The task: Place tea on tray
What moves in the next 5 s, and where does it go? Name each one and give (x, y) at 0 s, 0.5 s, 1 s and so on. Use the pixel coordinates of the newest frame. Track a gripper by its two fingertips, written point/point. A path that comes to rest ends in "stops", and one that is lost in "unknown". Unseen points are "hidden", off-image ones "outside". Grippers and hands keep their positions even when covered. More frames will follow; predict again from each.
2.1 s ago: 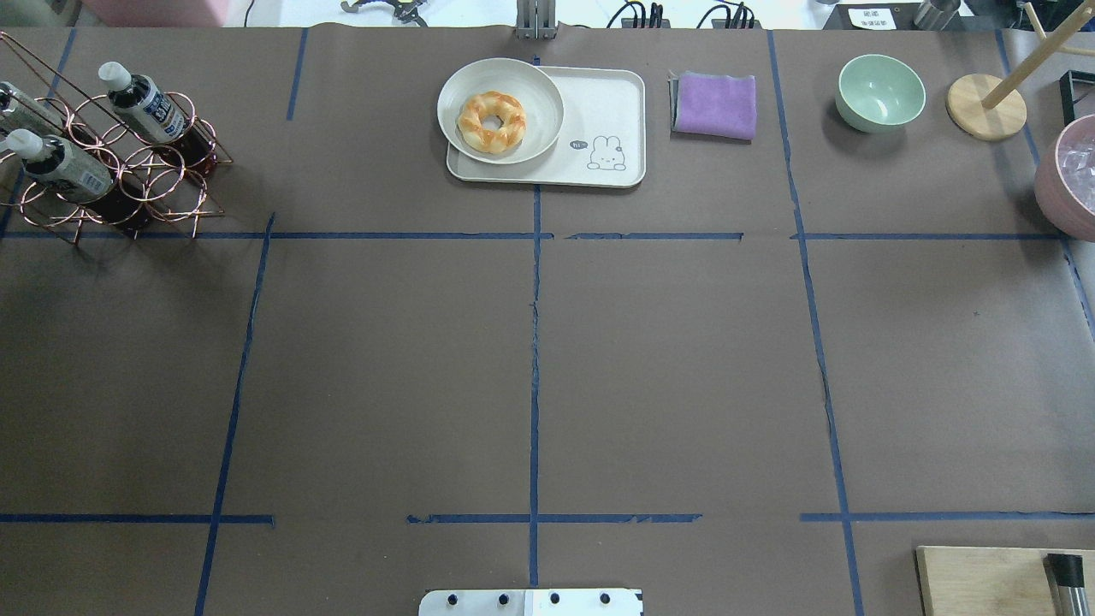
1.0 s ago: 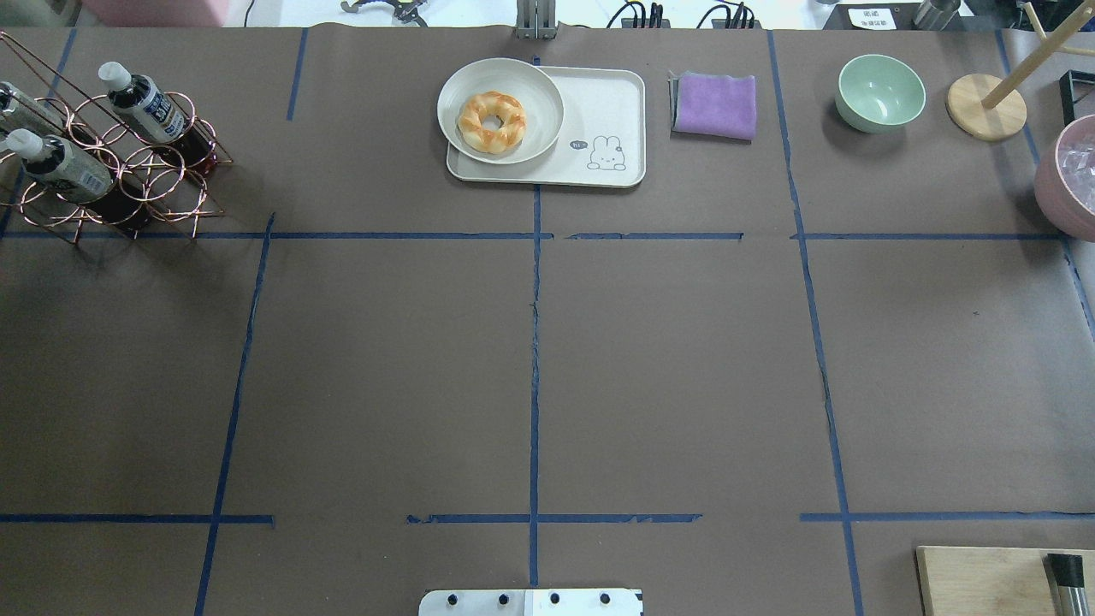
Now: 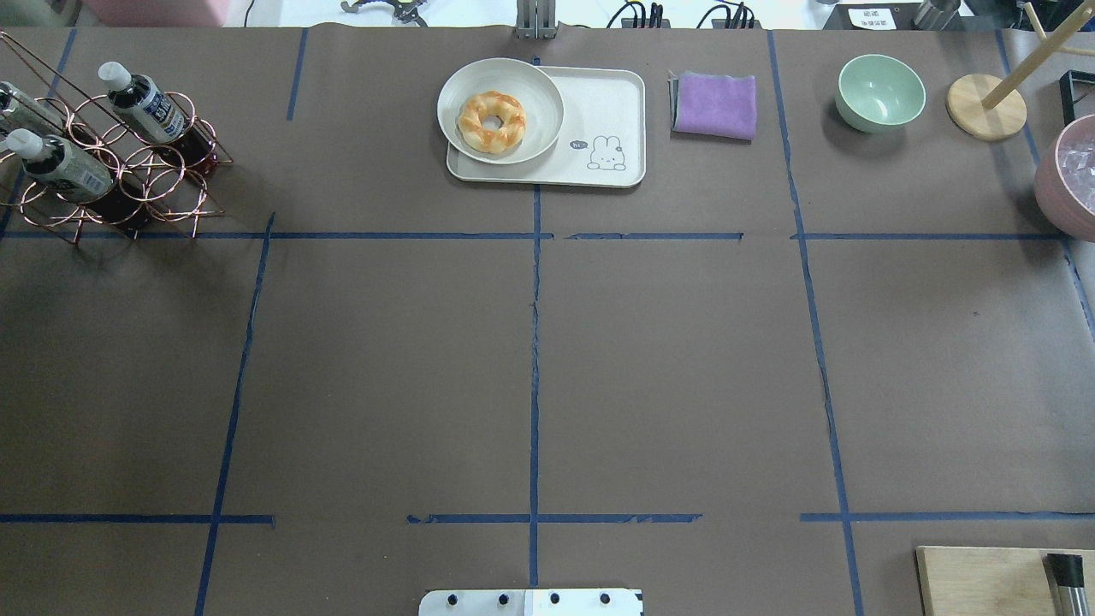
robot's left gripper: outside outside outside outside outside/(3, 152) outside/(32, 158) outside/(56, 157) (15, 150)/(77, 153) (24, 150)/(75, 153) stops

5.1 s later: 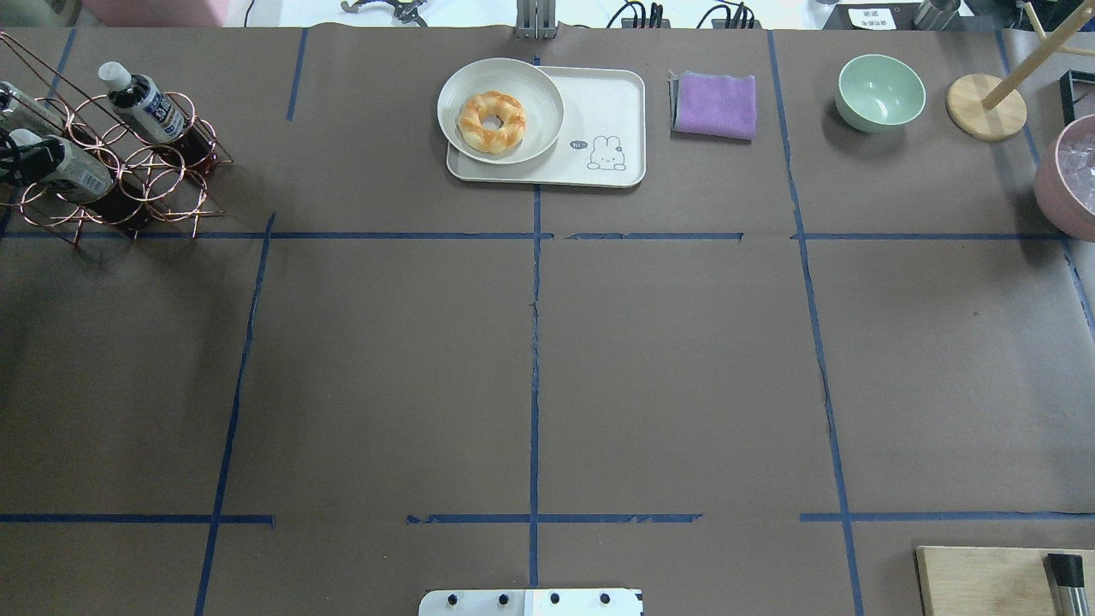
dark tea bottle with white cap: (86, 181) (86, 180) (85, 178) (79, 172) (68, 160) (52, 148) (26, 141) (5, 138) (12, 157) (146, 190) (280, 223)
robot's left gripper: (28, 150)/(69, 152) (29, 148)/(68, 150) (38, 148)/(62, 149) (33, 138)/(57, 140) (13, 122)/(38, 124) outside/(18, 110) outside outside outside (2, 139)/(35, 139) (215, 180)/(250, 179)

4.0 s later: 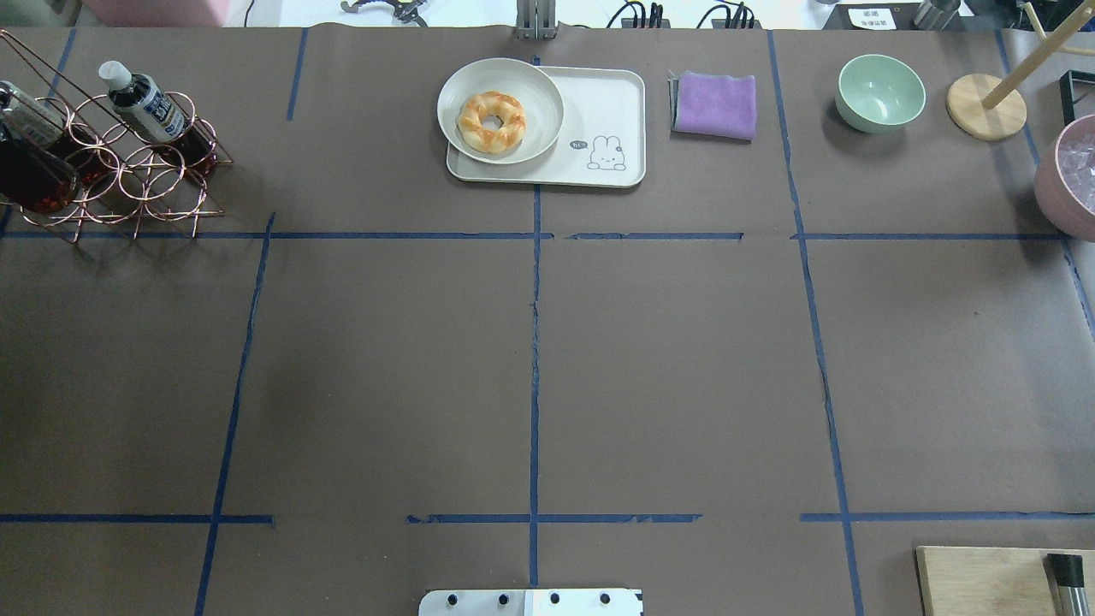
dark tea bottle with white cap: (7, 156) (141, 189) (275, 221) (409, 254) (491, 254) (520, 252) hidden (541, 279) stops
robot's left gripper: outside outside/(27, 137) (207, 177)/(242, 176) (374, 208)/(407, 208) (462, 201)/(492, 200) (504, 205)/(533, 204) (513, 218)/(541, 218) (524, 229)/(551, 229) (518, 231)/(557, 231) (502, 218)/(583, 218) (422, 187)/(503, 187)

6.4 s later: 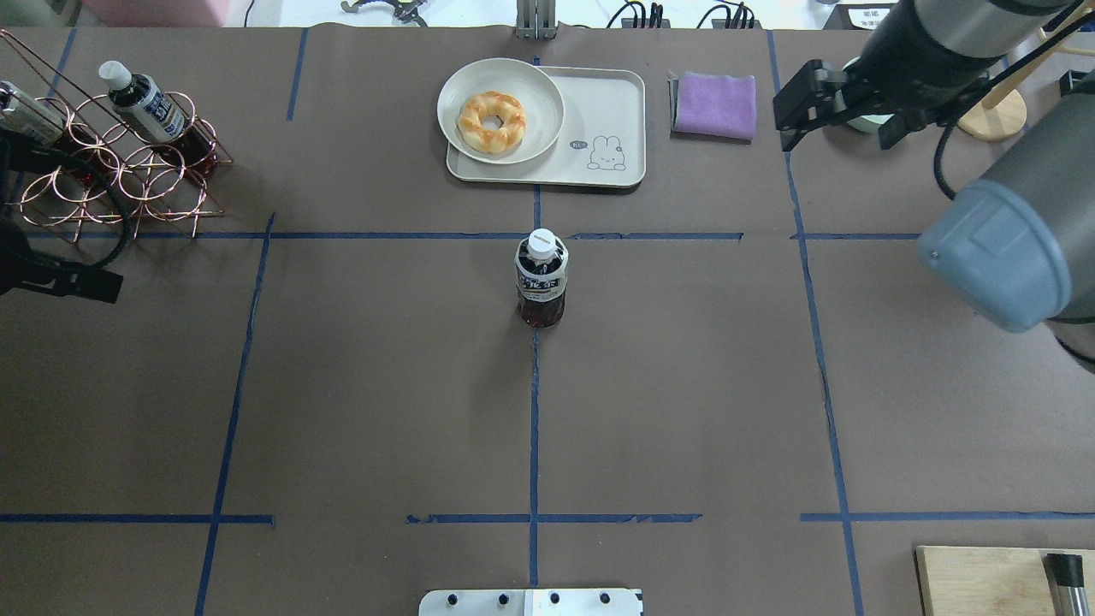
dark tea bottle with white cap: (541, 279) (541, 279) (541, 279) (541, 279) (541, 279) (541, 279) (543, 268) (554, 220) (592, 132) (606, 79) (617, 73)
robot's left gripper: (27, 273)/(117, 293) outside outside outside stops
robot's right gripper: (784, 144)/(874, 142) (605, 185)/(694, 189) (527, 211)/(610, 215) (503, 228)/(581, 232) (510, 247)/(577, 250) (524, 254)/(568, 255) (532, 247)/(559, 248) (542, 190)/(570, 192) (591, 88)/(620, 89) (607, 31)/(632, 32) (621, 30)/(645, 30)

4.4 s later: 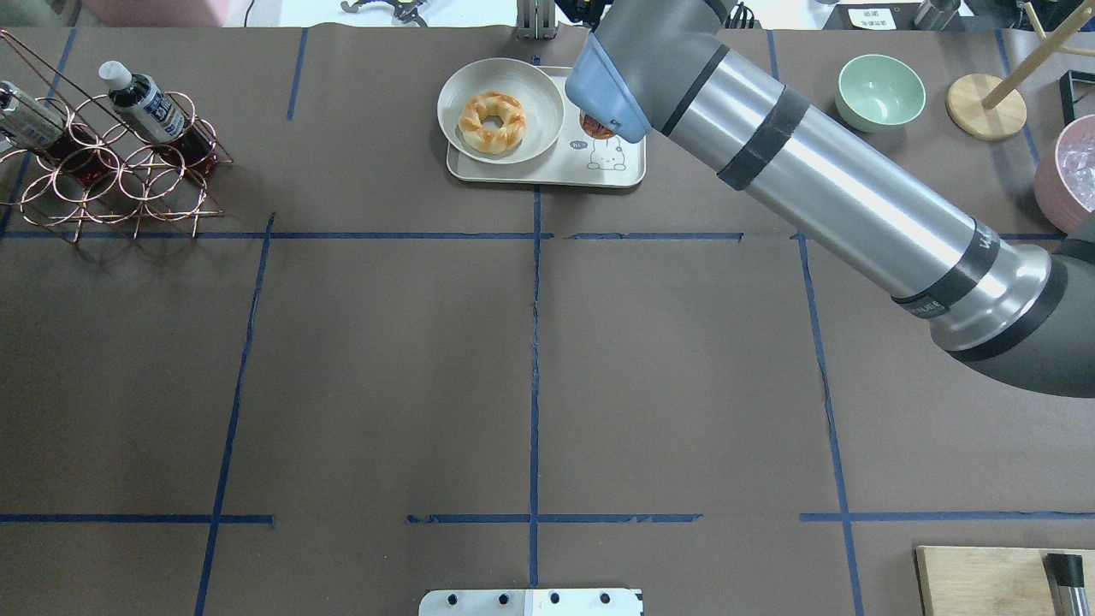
robot's right gripper: (601, 38)/(627, 38) (621, 29)/(645, 29) (616, 33)/(640, 33) (606, 45)/(630, 45) (602, 46)/(634, 46) (580, 35)/(647, 34) (613, 52)/(688, 53) (773, 131)/(854, 122) (921, 163)/(1000, 147) outside outside

